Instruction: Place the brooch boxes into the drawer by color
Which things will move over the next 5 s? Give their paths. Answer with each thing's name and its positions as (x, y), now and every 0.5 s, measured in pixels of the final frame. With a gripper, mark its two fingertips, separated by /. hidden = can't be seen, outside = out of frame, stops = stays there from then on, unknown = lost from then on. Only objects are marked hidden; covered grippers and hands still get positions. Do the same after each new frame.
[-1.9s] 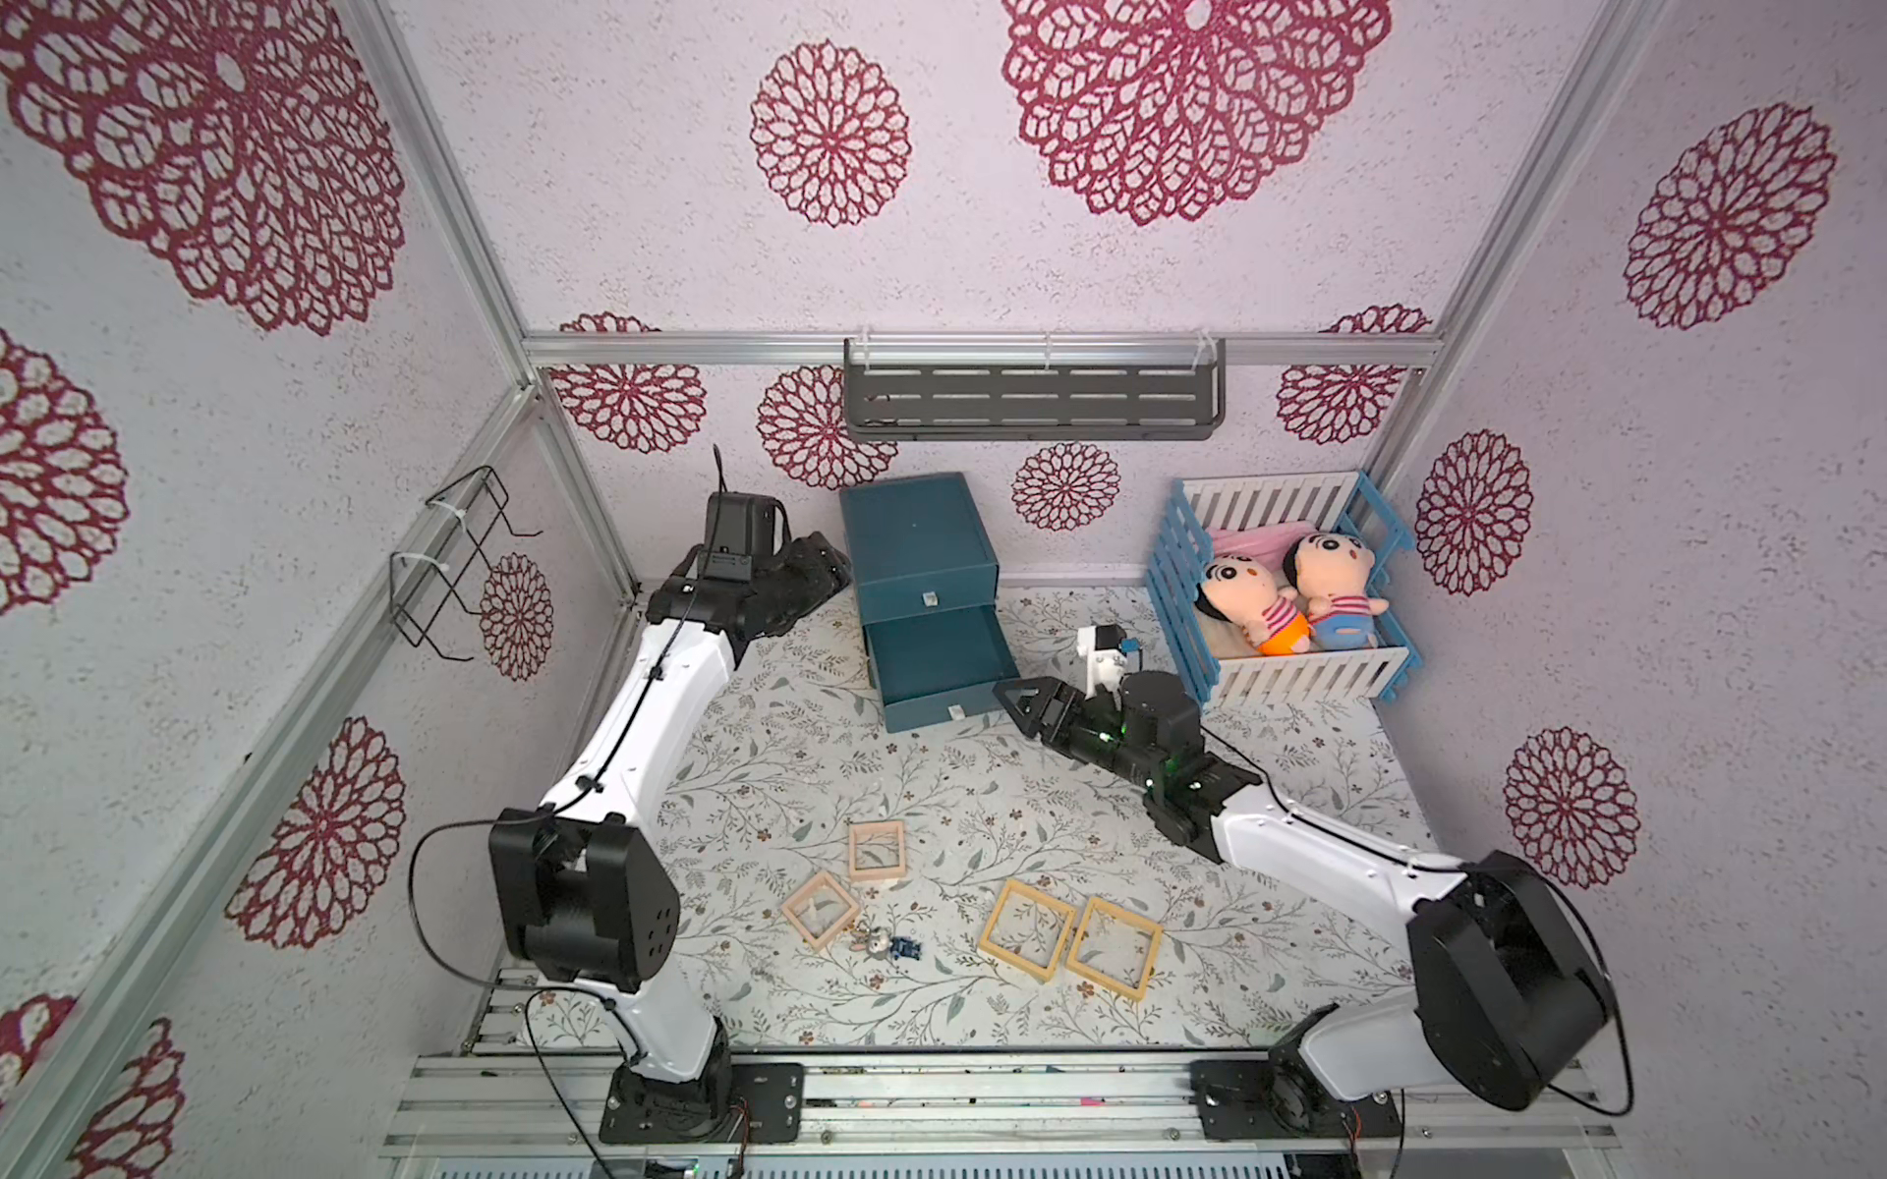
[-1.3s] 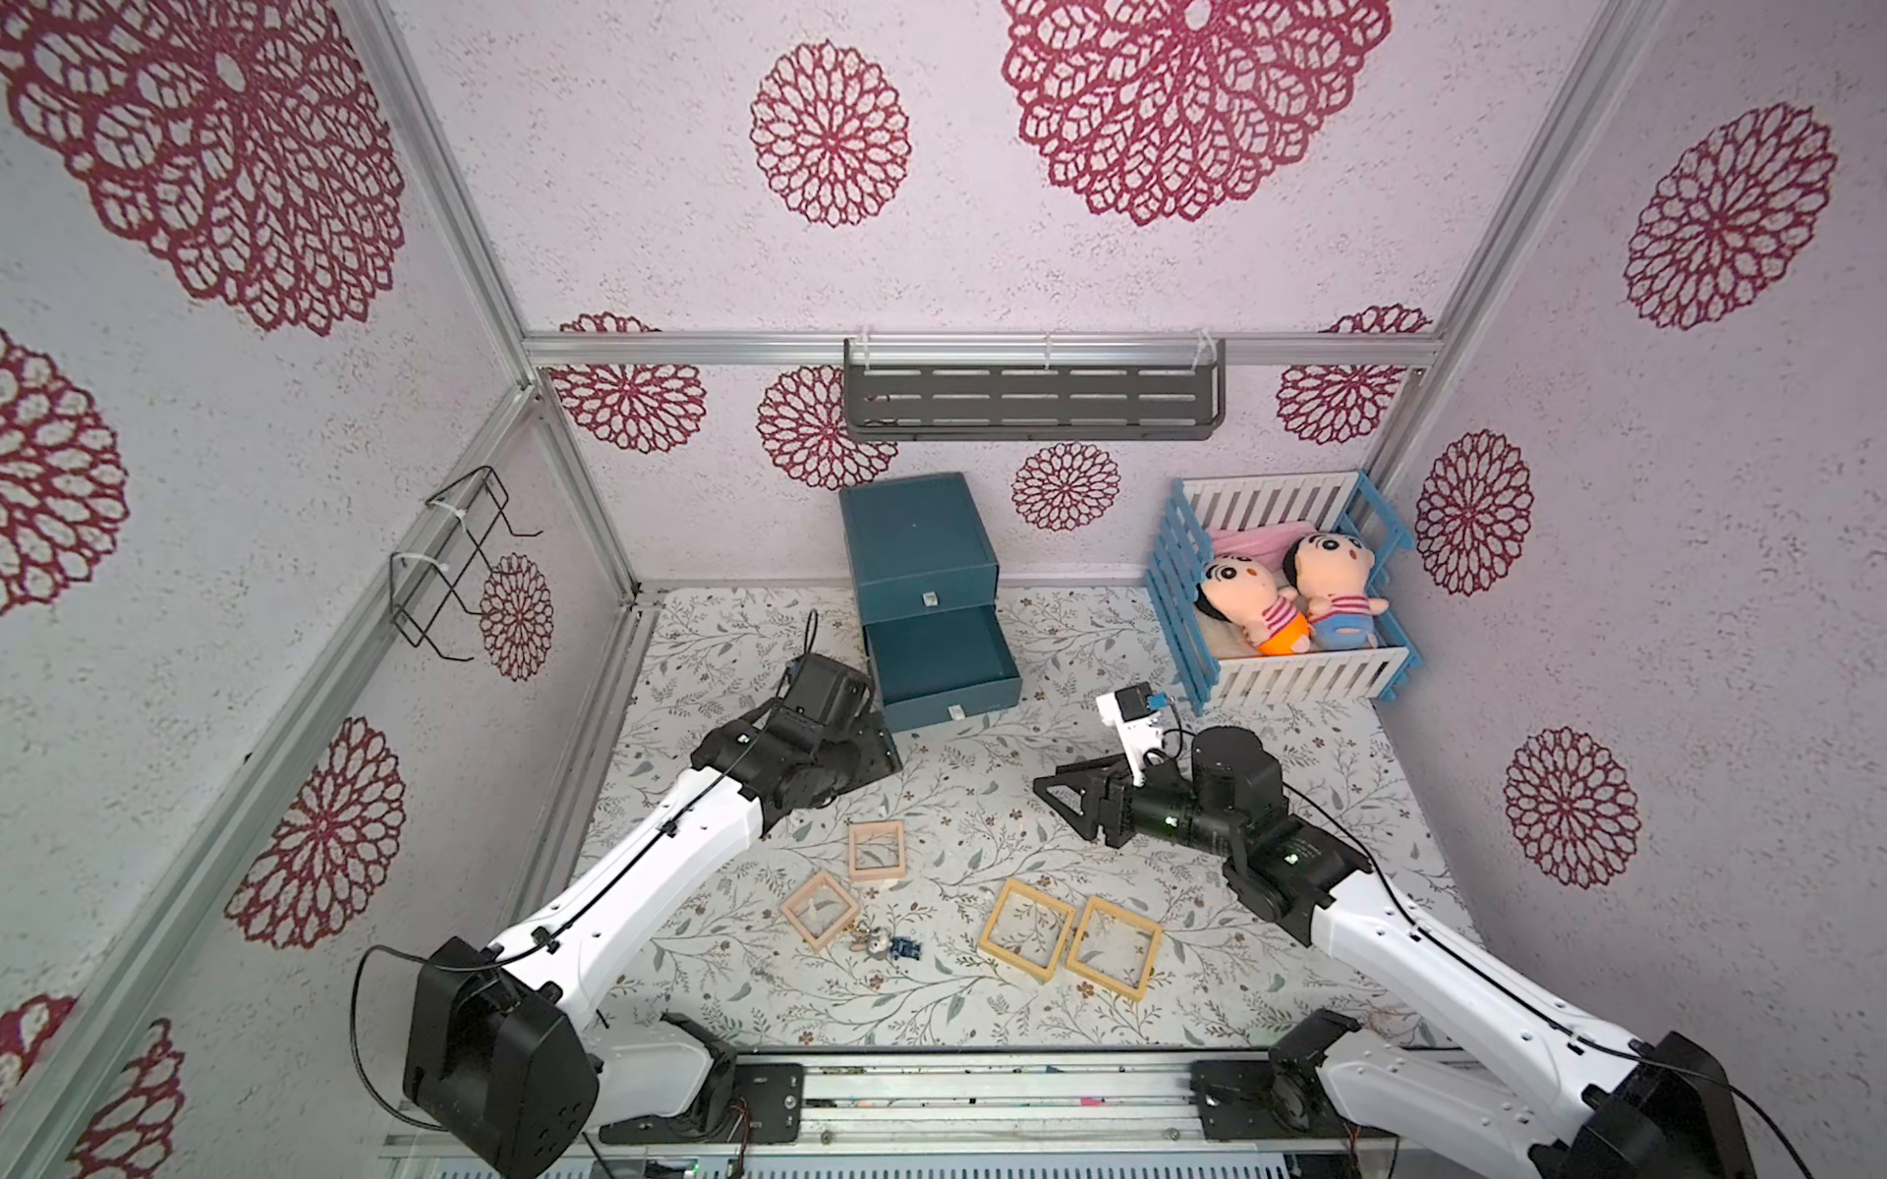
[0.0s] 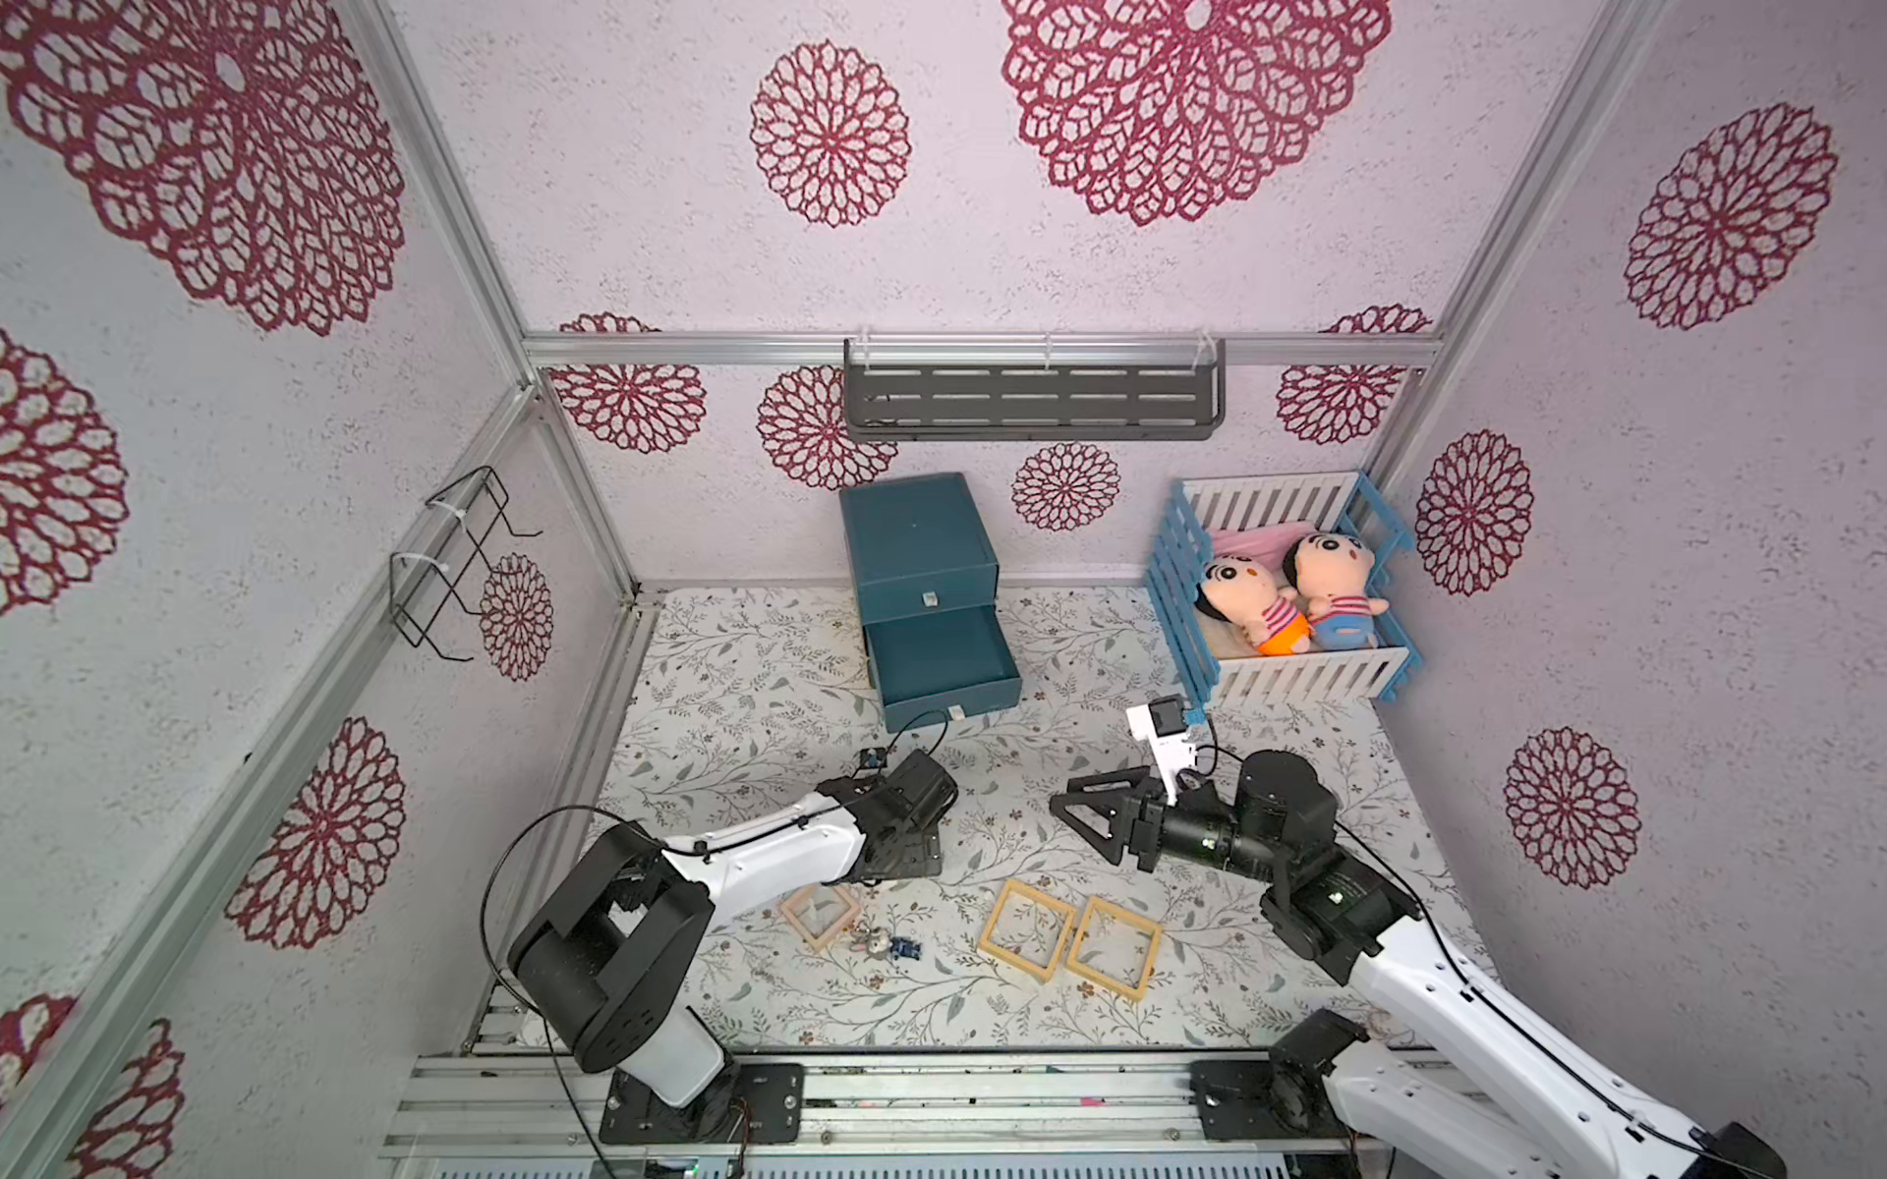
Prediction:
pink square brooch box: hidden hidden hidden (876, 852) (881, 838) (905, 767) (930, 692) (944, 665) (957, 651) stops
robot's left gripper: (847, 861)/(918, 854) (847, 863)/(915, 857) (855, 858)/(915, 854) (856, 856)/(912, 853) (858, 856)/(912, 852) (881, 786)/(937, 777) (899, 688)/(956, 675) (924, 647)/(977, 635) (933, 651)/(983, 639) stops
robot's right gripper: (1051, 804)/(1068, 787) (1048, 802)/(1065, 787) (1048, 800)/(1065, 786) (1050, 799)/(1066, 786) (1051, 797)/(1067, 785) (1055, 786)/(1072, 775) (1095, 690)/(1121, 688) (1099, 648)/(1126, 649) stops

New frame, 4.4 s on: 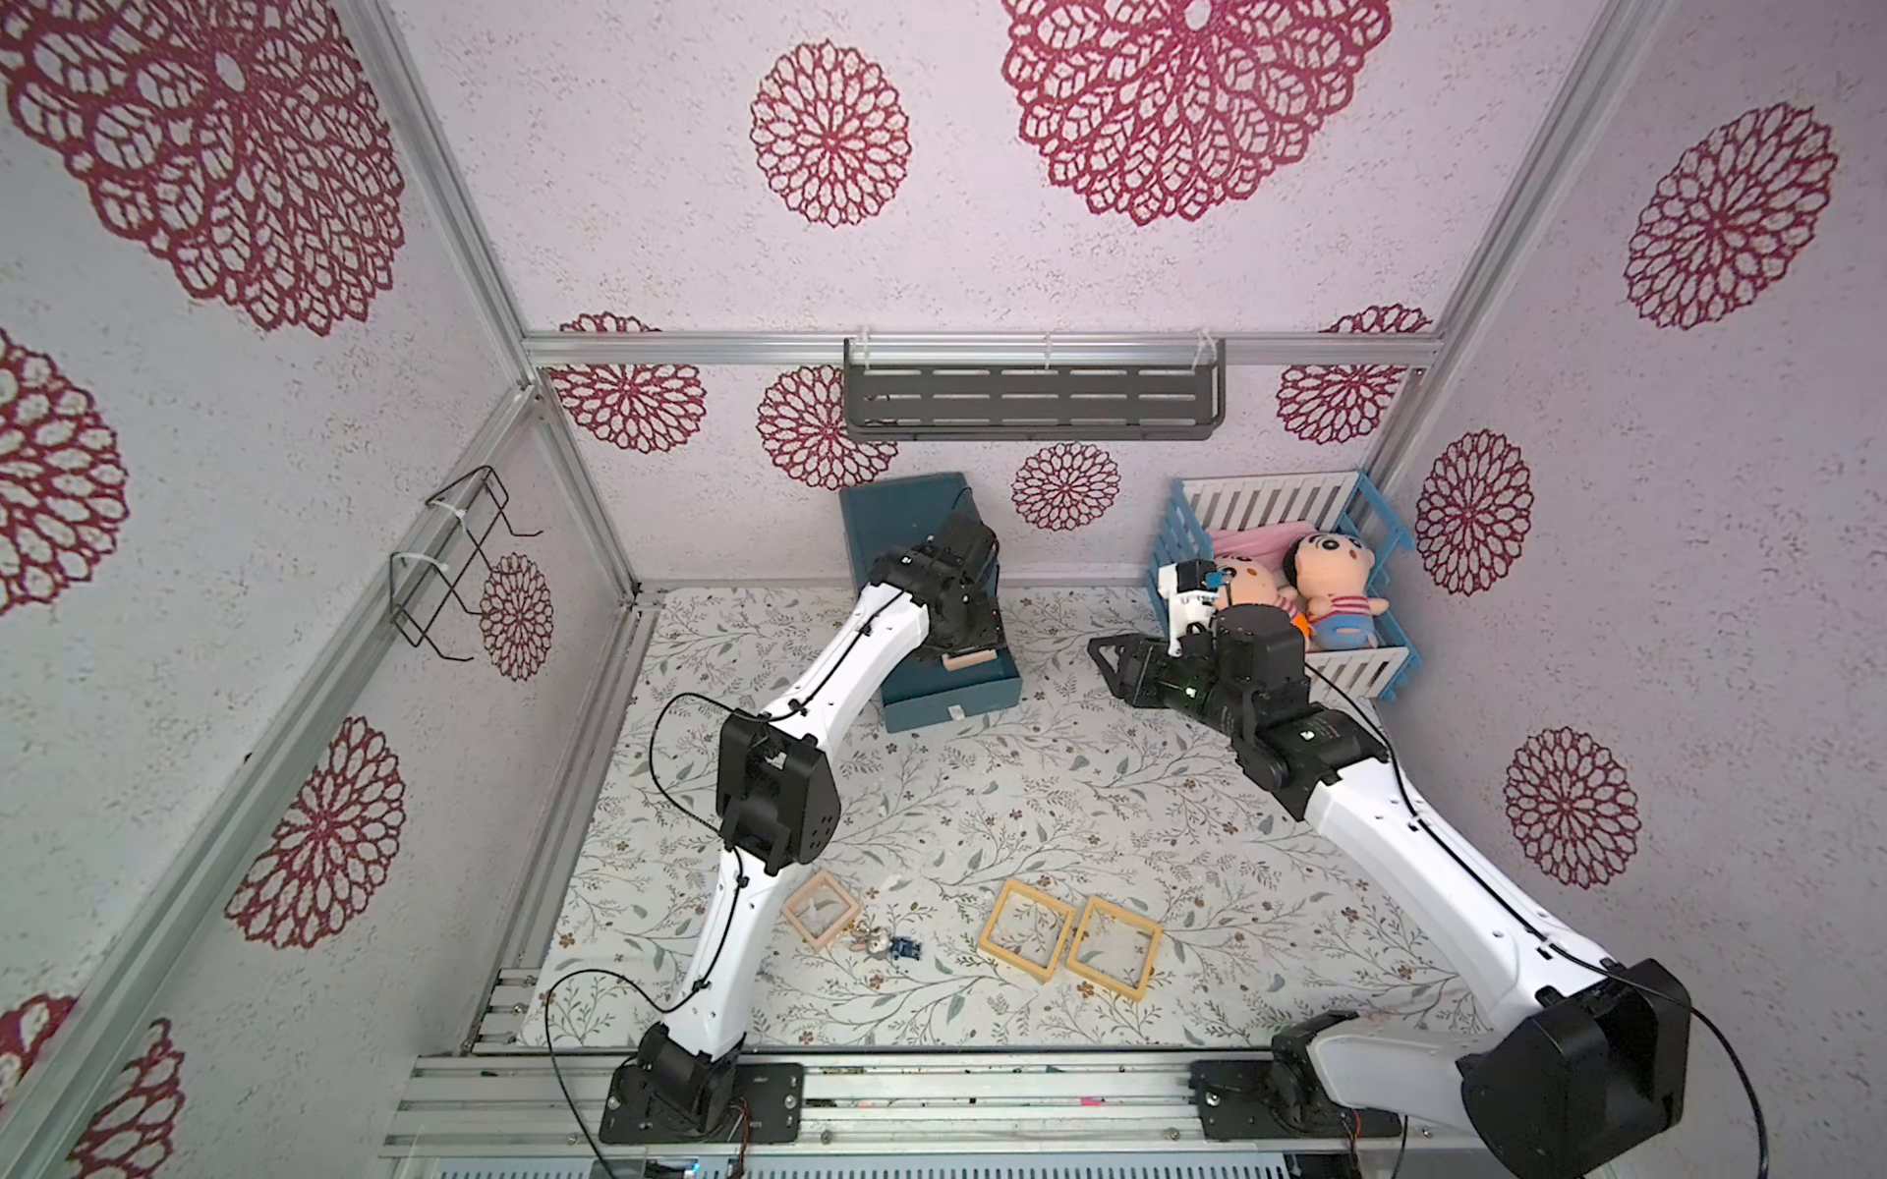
robot's left gripper: (944, 651)/(993, 638) (942, 652)/(991, 638) (951, 660)/(1000, 644) (947, 670)/(996, 656) (952, 681)/(1000, 669) (940, 681)/(1004, 666) (921, 649)/(988, 624) (845, 755)/(916, 716) (808, 897)/(880, 852) (796, 947)/(862, 894) (799, 956)/(861, 901)
robot's right gripper: (1091, 645)/(1118, 647) (1089, 646)/(1115, 649) (1088, 660)/(1114, 663) (1090, 663)/(1117, 666) (1088, 663)/(1114, 665) (1084, 663)/(1110, 665) (1077, 681)/(1101, 682) (1039, 767)/(1060, 756) (1009, 841)/(1029, 822) (997, 862)/(1017, 840) (995, 865)/(1014, 843)

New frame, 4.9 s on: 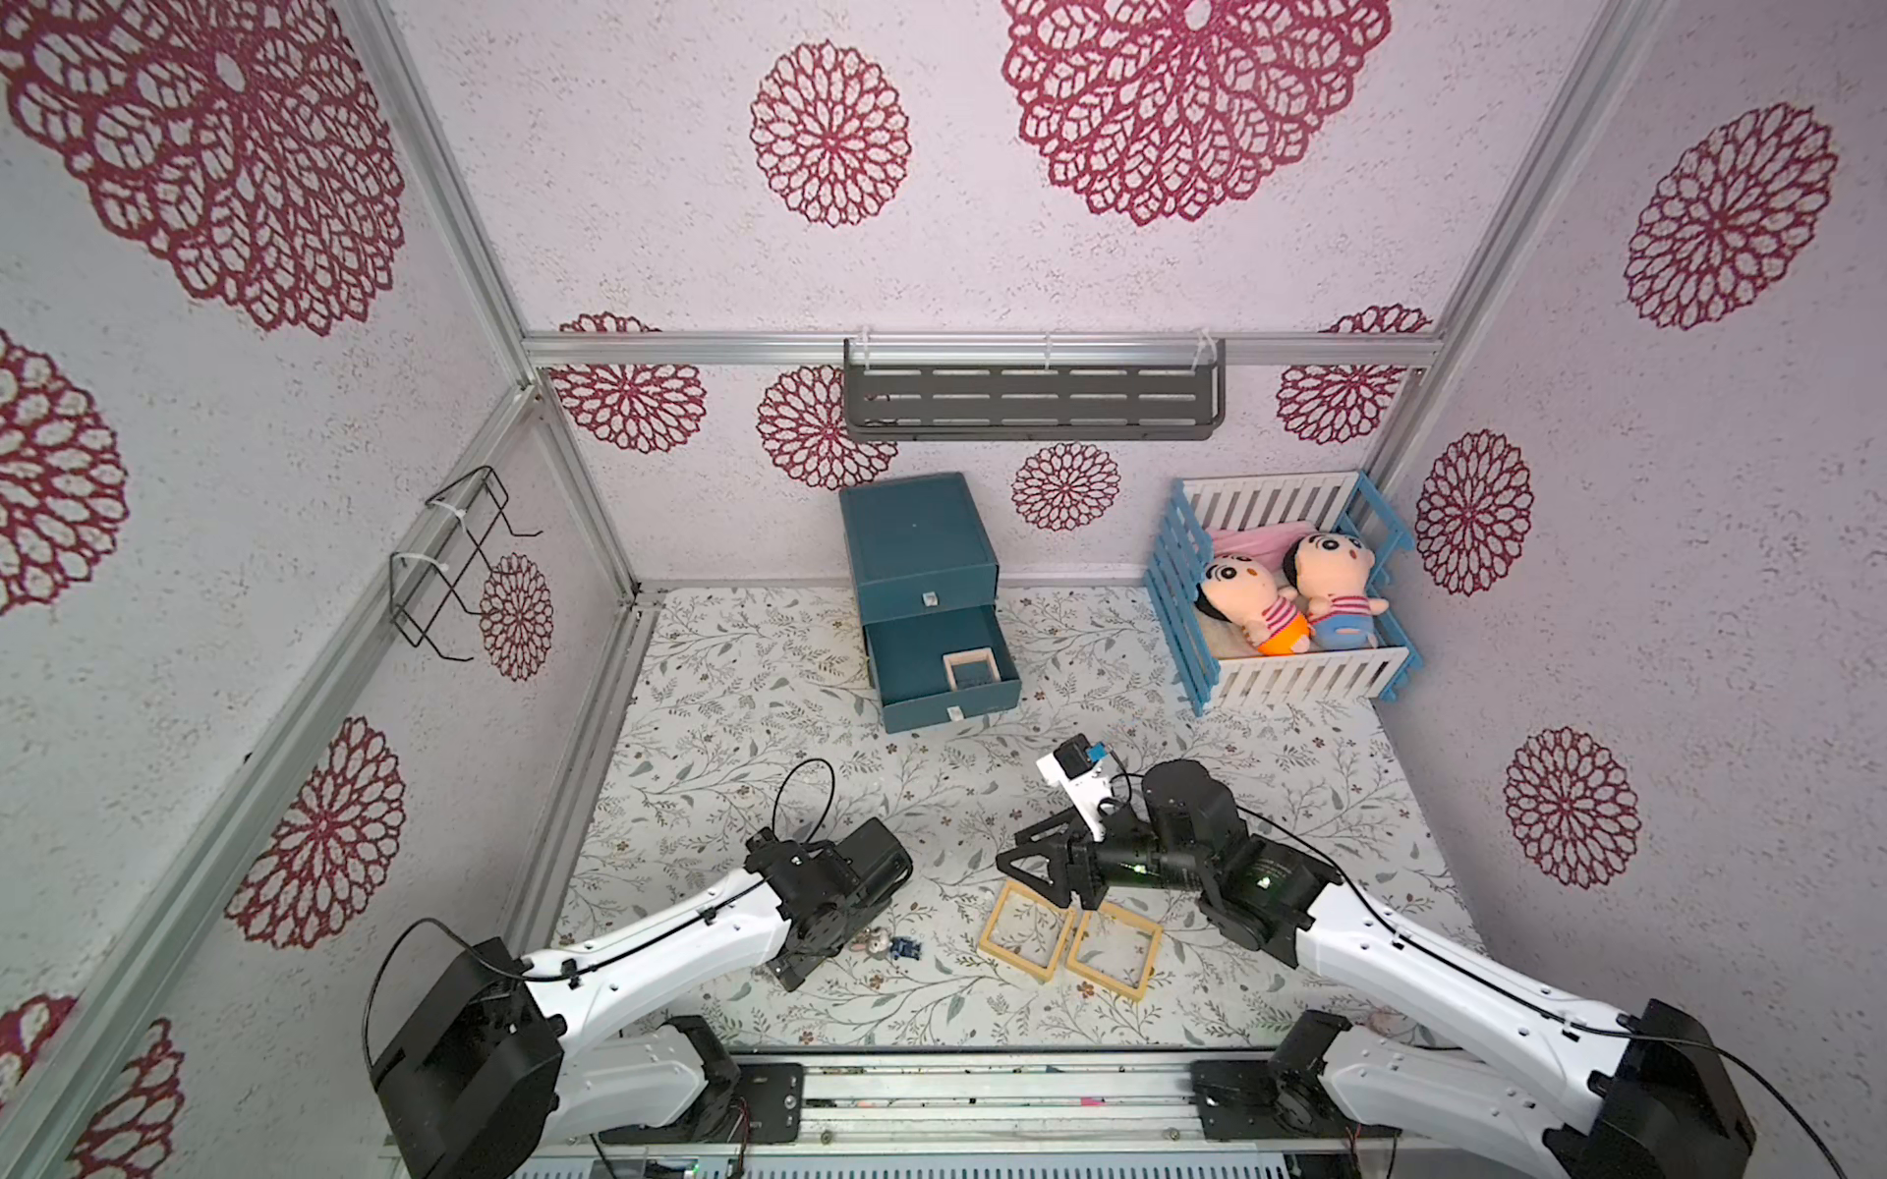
pink square brooch box: hidden hidden hidden hidden hidden hidden (876, 722) (902, 683) (915, 672) stops
robot's left gripper: (798, 957)/(860, 901) (798, 956)/(858, 900) (796, 952)/(854, 896) (797, 952)/(855, 899) (805, 938)/(851, 899) (829, 845)/(881, 812) (852, 731)/(906, 708) (870, 680)/(923, 661) (890, 671)/(940, 653) stops
robot's right gripper: (996, 865)/(1015, 843) (995, 866)/(1013, 844) (995, 866)/(1013, 844) (995, 866)/(1013, 844) (995, 866)/(1013, 844) (1000, 825)/(1020, 805) (1028, 739)/(1054, 728) (1037, 707)/(1066, 701) stops

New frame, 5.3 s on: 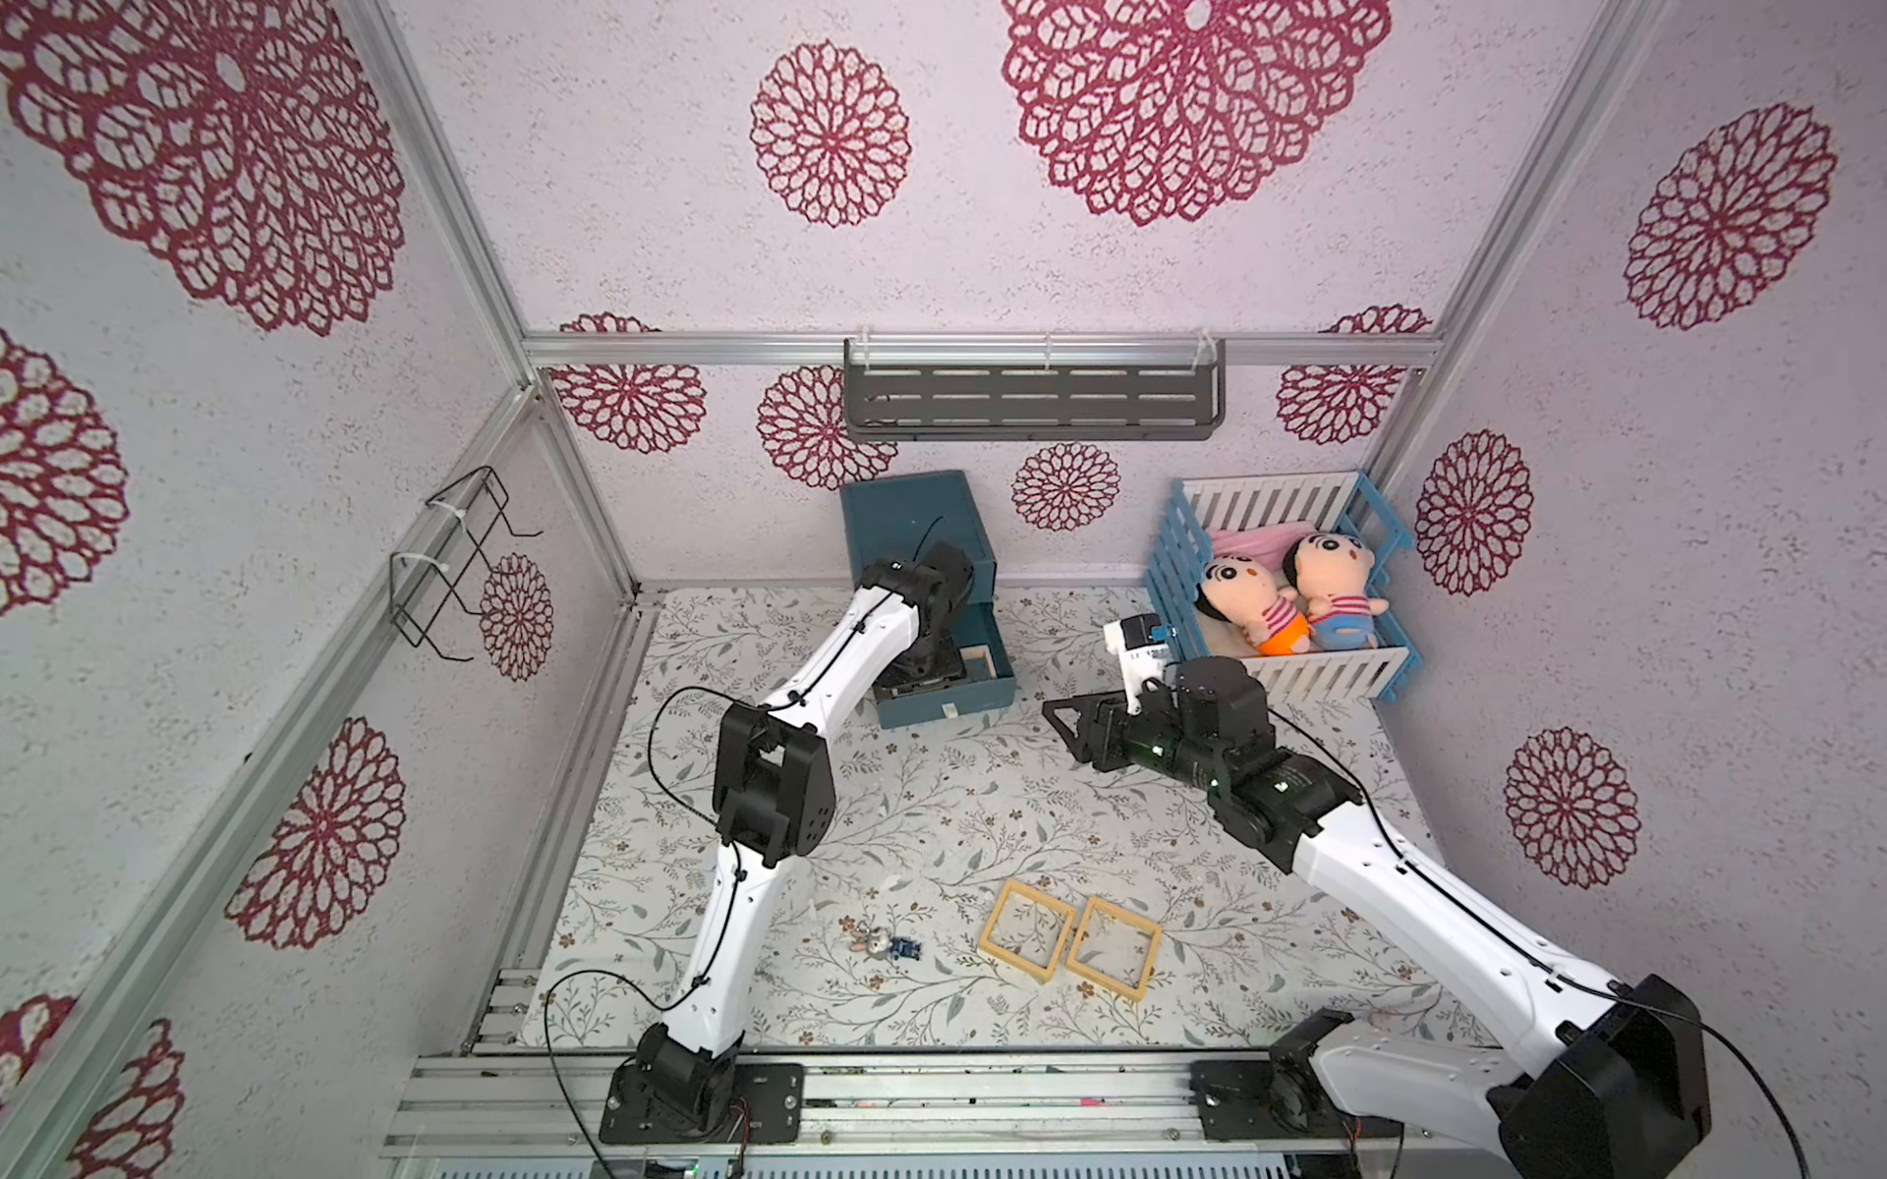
robot's left gripper: (892, 696)/(942, 684) (885, 693)/(948, 677) (887, 691)/(954, 673) (889, 653)/(954, 626) (850, 623)/(913, 583) (820, 591)/(871, 547) (831, 588)/(870, 552) (844, 578)/(868, 555) stops
robot's right gripper: (1044, 708)/(1074, 703) (1044, 709)/(1075, 704) (1044, 713)/(1074, 708) (1043, 716)/(1067, 719) (1015, 722)/(1031, 736) (989, 716)/(997, 738) (981, 722)/(987, 746) (966, 718)/(970, 741) (950, 705)/(952, 722) stops

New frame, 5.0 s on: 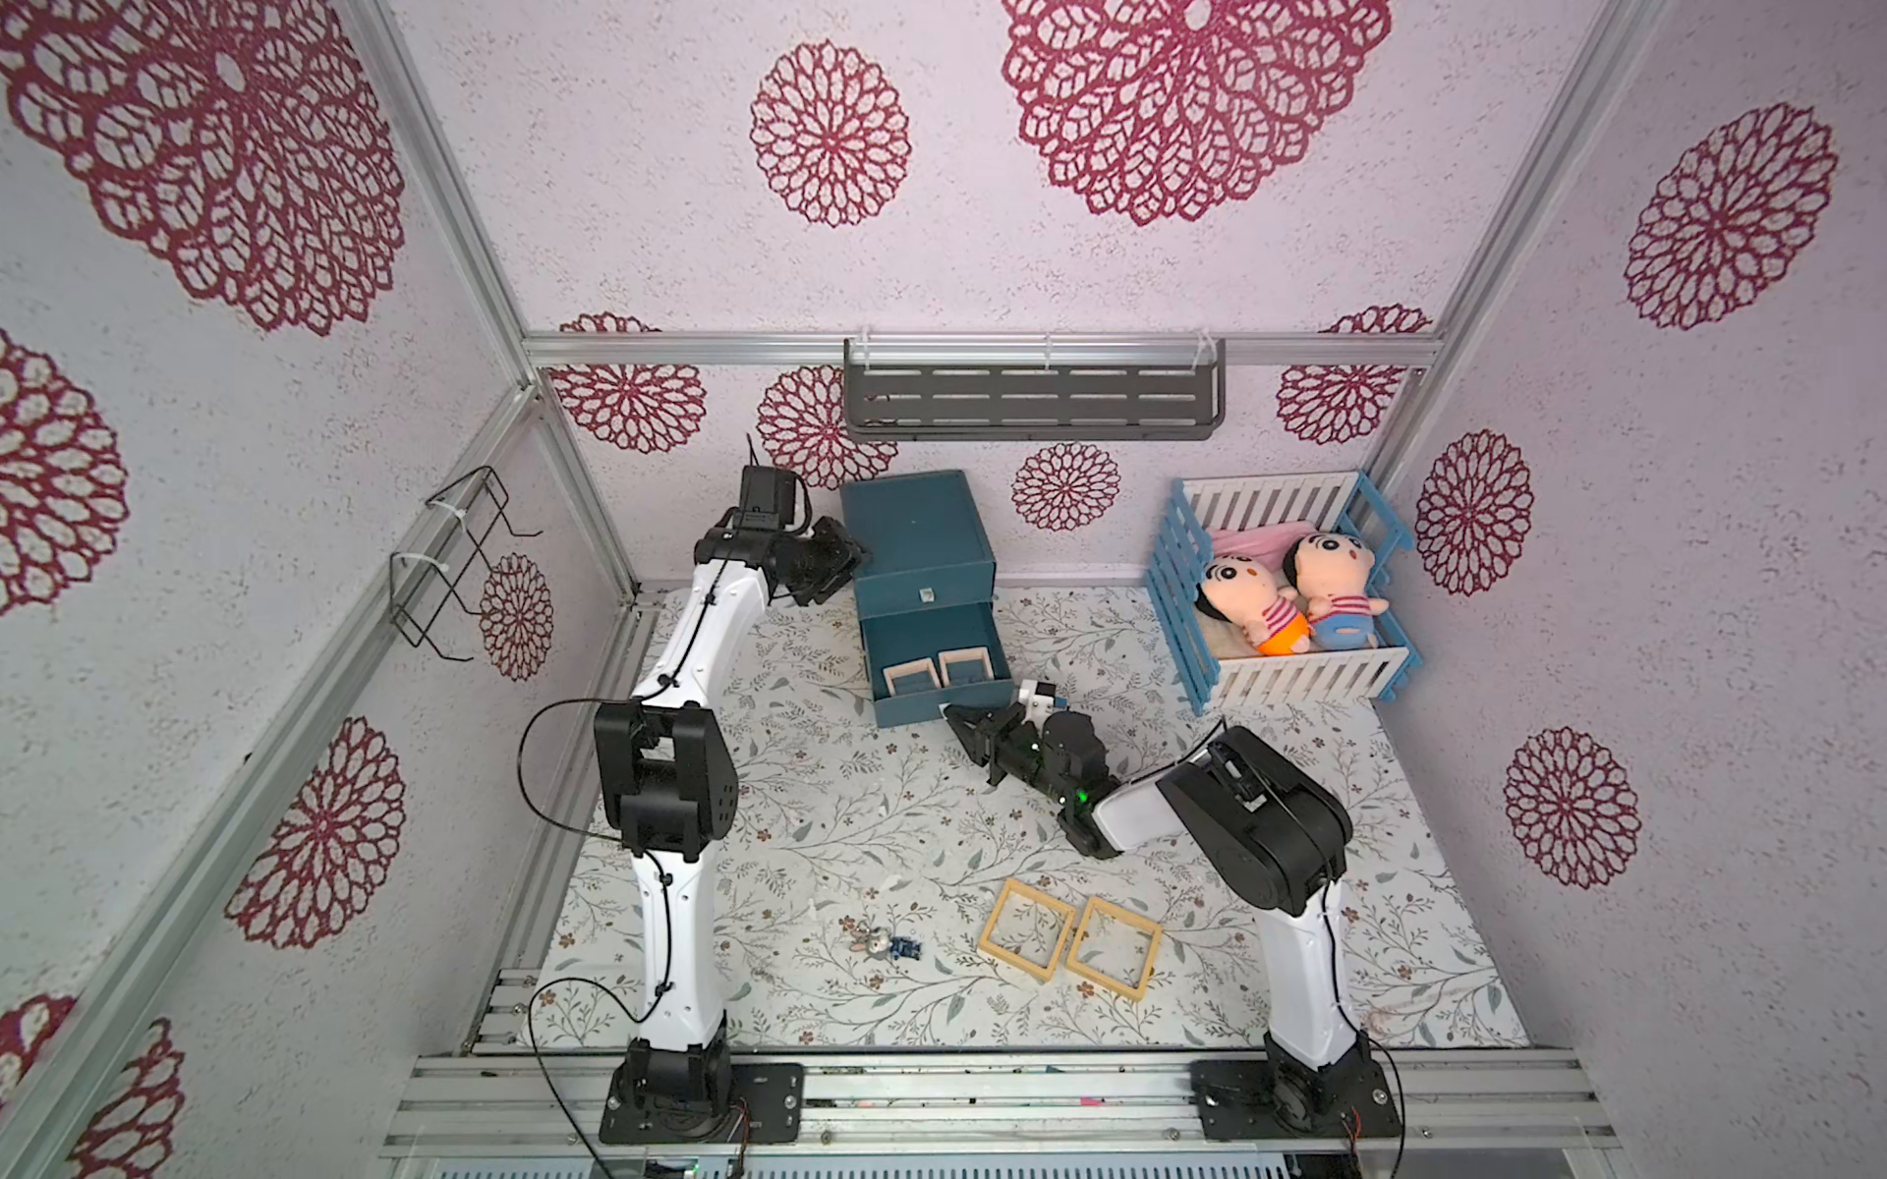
pink square brooch box: (964, 666) (958, 643) (952, 622) hidden hidden hidden hidden hidden hidden hidden hidden
pink square brooch box: (911, 678) (905, 651) (899, 631) hidden hidden hidden hidden hidden hidden hidden hidden
teal drawer: (938, 663) (932, 643) (926, 625) stops
robot's right gripper: (948, 708)/(949, 710) (943, 675)/(943, 677) (937, 649)/(937, 652) (932, 630)/(932, 632) (935, 623)/(935, 640) (953, 641)/(955, 671) (946, 641)/(947, 665) (931, 649)/(934, 671) (927, 657)/(927, 662) (925, 660)/(925, 663) (935, 690)/(936, 692)

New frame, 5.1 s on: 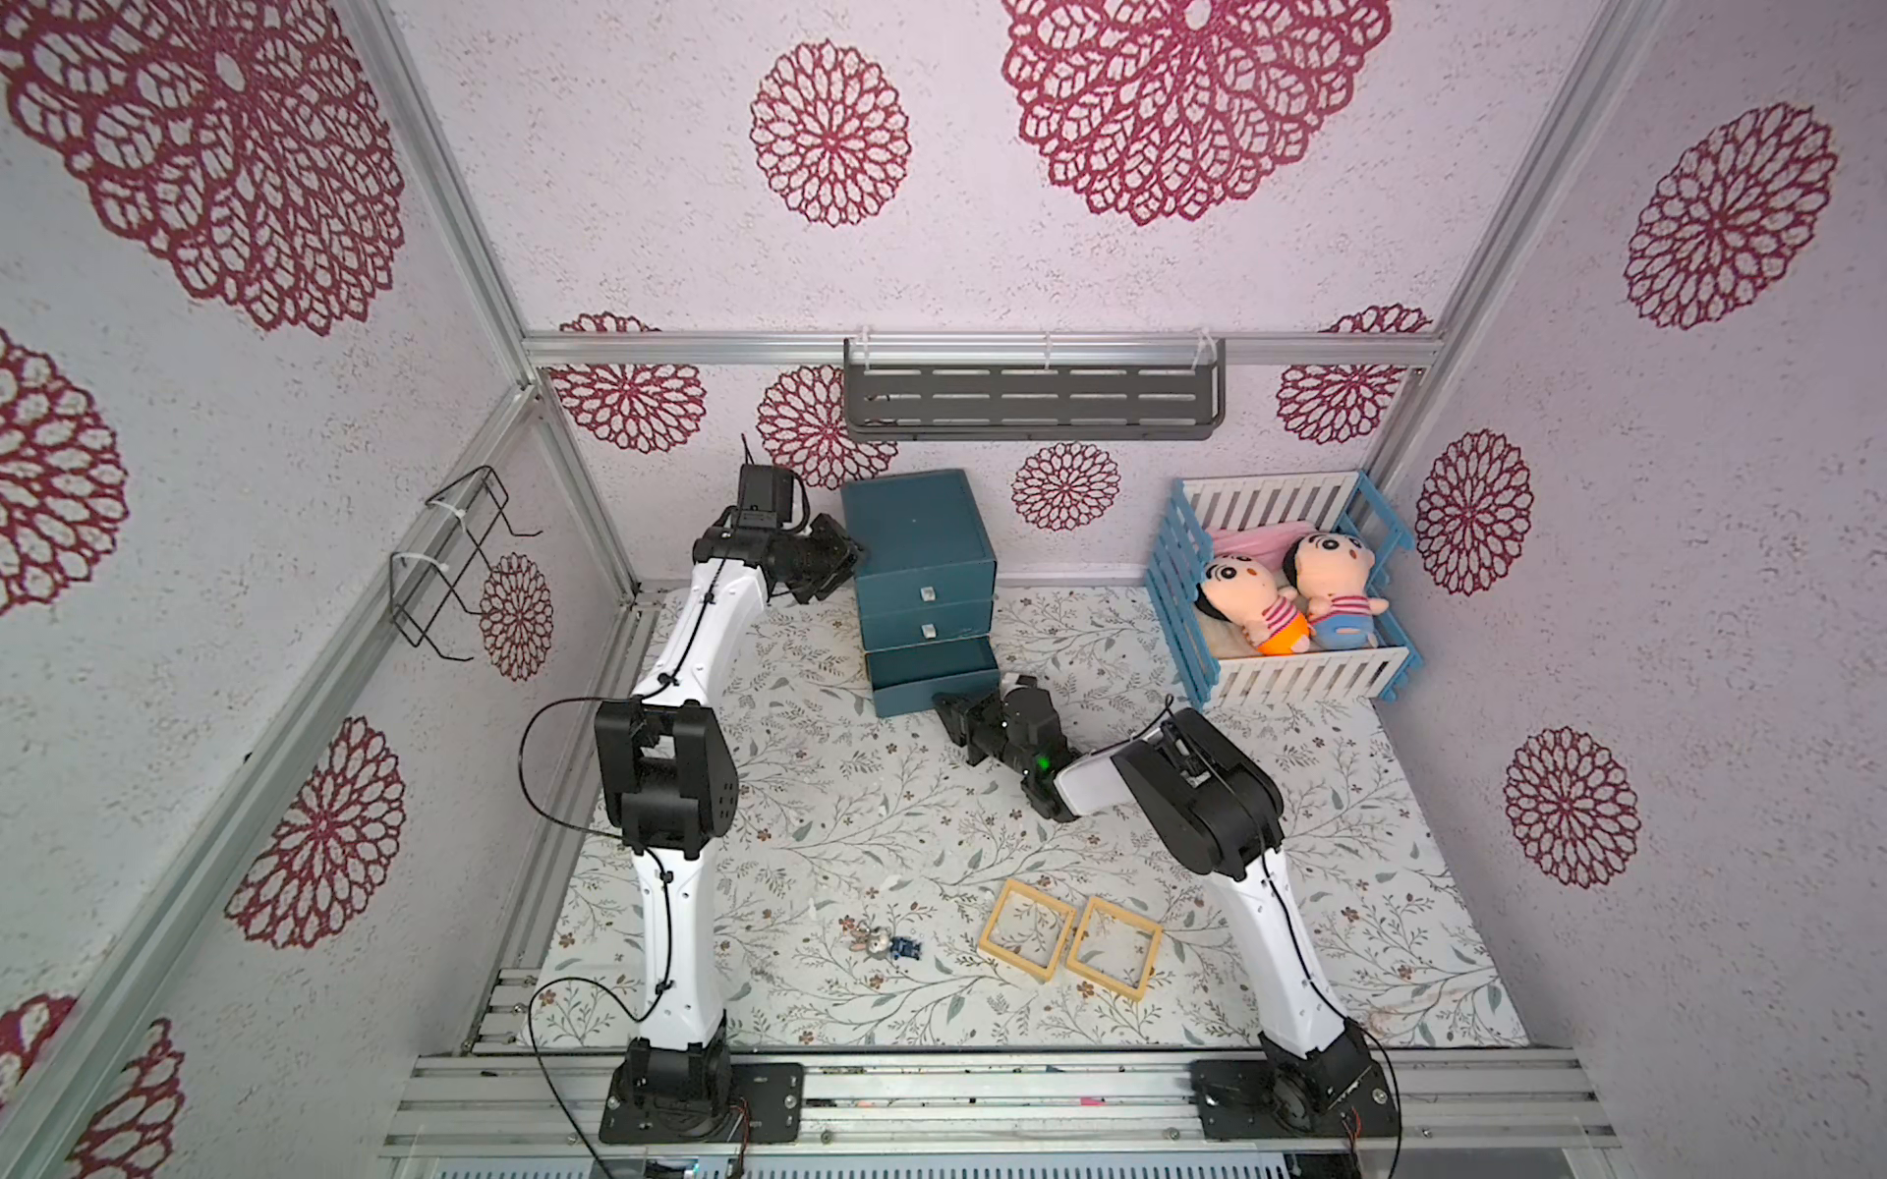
robot's left gripper: (854, 572)/(871, 553) (854, 572)/(871, 553) (854, 572)/(871, 553) (845, 586)/(878, 550) (827, 589)/(867, 552) (867, 645)/(911, 625) (908, 750)/(950, 744) (950, 848)/(987, 853) (972, 886)/(1006, 896) (974, 900)/(1007, 912) (986, 905)/(1013, 915)
robot's right gripper: (937, 695)/(937, 697) (944, 724)/(944, 726) (944, 735)/(945, 738) (945, 711)/(952, 739) (975, 715)/(988, 744) (1012, 724)/(1032, 735) (1084, 784)/(1106, 785) (1115, 831)/(1142, 833) (1126, 842)/(1153, 841) stops

